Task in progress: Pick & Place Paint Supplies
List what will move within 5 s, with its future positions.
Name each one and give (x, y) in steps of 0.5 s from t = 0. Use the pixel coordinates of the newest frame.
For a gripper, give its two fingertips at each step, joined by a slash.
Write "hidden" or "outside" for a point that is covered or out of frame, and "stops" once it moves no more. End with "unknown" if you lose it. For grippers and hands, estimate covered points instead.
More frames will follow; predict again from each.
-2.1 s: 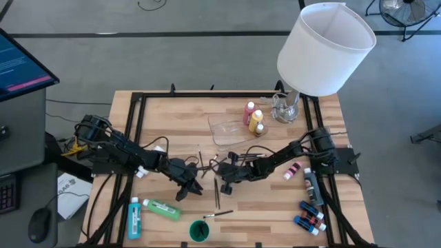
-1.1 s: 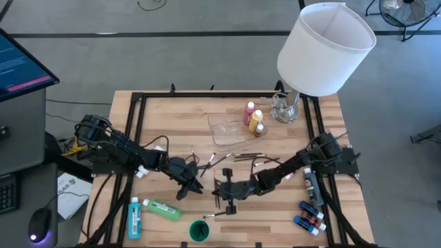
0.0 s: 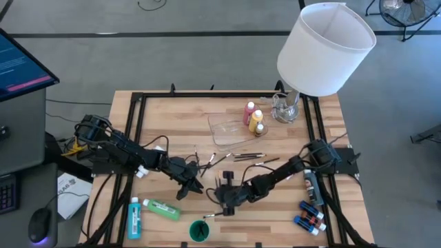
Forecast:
thin black paintbrush: (217, 192) (222, 192) (231, 192) (245, 186) (260, 181) (266, 176) (267, 173) stops
orange-tipped paintbrush: (220, 192) (225, 192) (233, 191) (247, 184) (260, 176) (266, 172) stops
robot's right gripper: (216, 194)/(216, 194) (223, 196)/(223, 196) (231, 194)/(231, 194) (242, 192)/(242, 192) (263, 184)/(263, 184) (262, 172)/(262, 172) (261, 173)/(261, 173) (257, 162)/(257, 162) (254, 169)/(254, 169) stops

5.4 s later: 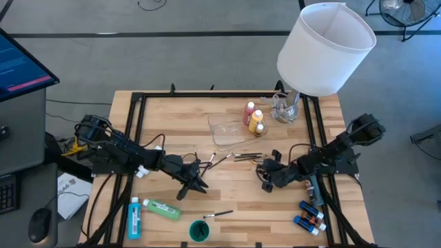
robot's right gripper: (256, 170)/(257, 167) (256, 172)/(257, 169) (255, 166)/(256, 163) (254, 164)/(256, 161) (255, 166)/(257, 163) (253, 165)/(255, 163) (251, 162)/(252, 159) (252, 160)/(252, 160) (249, 161)/(249, 161) (237, 162)/(237, 162) (228, 167)/(228, 167)

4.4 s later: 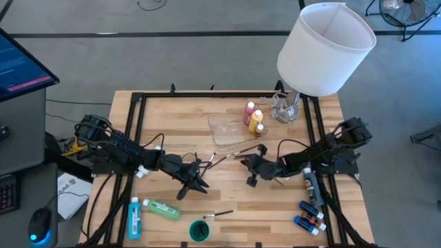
robot's left gripper: (207, 190)/(207, 190) (207, 190)/(207, 190) (207, 190)/(207, 190) (208, 189)/(208, 189) (207, 176)/(207, 176) (196, 191)/(196, 191) (185, 203)/(185, 203) (178, 205)/(178, 205) stops
robot's right gripper: (240, 162)/(240, 162) (229, 167)/(229, 167) (222, 171)/(222, 171) (223, 177)/(223, 177) (201, 220)/(201, 220) (200, 243)/(200, 243) (193, 244)/(193, 244) (190, 241)/(190, 241) (187, 236)/(187, 236) (187, 235)/(187, 232) (187, 237)/(188, 231)

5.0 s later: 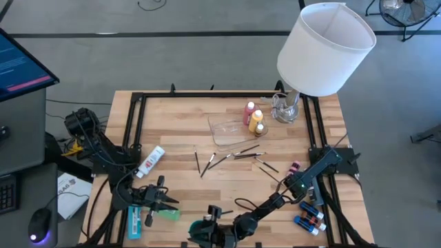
robot's left gripper: (178, 205)/(178, 205) (178, 200)/(178, 200) (177, 192)/(177, 192) (174, 180)/(174, 180) (171, 173)/(171, 173) (171, 172)/(171, 172) (187, 171)/(187, 171) (191, 160)/(191, 160) (191, 156)/(191, 156) (193, 156)/(193, 157) (195, 153)/(195, 153)
robot's right gripper: (187, 237)/(188, 231) (185, 231)/(187, 225) (188, 219)/(191, 214) (190, 218)/(194, 214) (163, 216)/(164, 211) (175, 198)/(175, 193) (193, 181)/(193, 176) (193, 181)/(193, 176) (195, 177)/(195, 172) (194, 173)/(194, 169) (191, 157)/(192, 152)

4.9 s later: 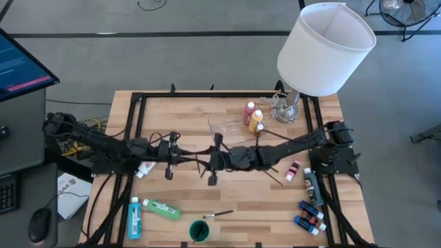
robot's left gripper: (194, 155)/(194, 155) (194, 147)/(194, 147) (194, 142)/(194, 142) (187, 139)/(187, 139) (189, 149)/(189, 149) (190, 143)/(190, 143) (189, 140)/(189, 140) (189, 138)/(189, 138) (189, 137)/(189, 137) (189, 142)/(189, 143) (189, 142)/(189, 143)
robot's right gripper: (192, 158)/(193, 153) (191, 157)/(191, 153) (196, 147)/(197, 142) (223, 139)/(224, 134) (233, 138)/(234, 134) (235, 147)/(236, 143) (241, 157)/(242, 154) (244, 160)/(245, 157) (252, 164)/(253, 161) (252, 175)/(253, 172) (253, 167)/(255, 164)

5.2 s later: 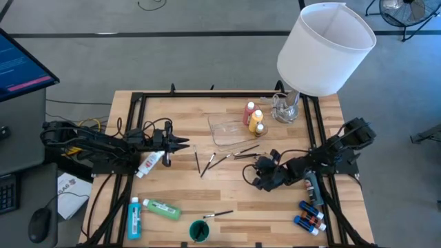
robot's left gripper: (189, 142)/(189, 143) (189, 144)/(189, 144) (189, 143)/(189, 144) (189, 144)/(189, 144) (189, 143)/(189, 144) (189, 143)/(189, 144) (189, 144)/(189, 144) (189, 145)/(189, 145) (188, 160)/(188, 161) (184, 173)/(184, 173) (179, 182)/(179, 182)
robot's right gripper: (253, 166)/(255, 163) (253, 166)/(255, 163) (254, 165)/(256, 163) (258, 164)/(258, 164) (256, 166)/(256, 166) (245, 168)/(245, 168) (235, 169)/(235, 169) (230, 170)/(230, 170) (217, 190)/(217, 190) (202, 234)/(202, 234) (196, 235)/(196, 235)

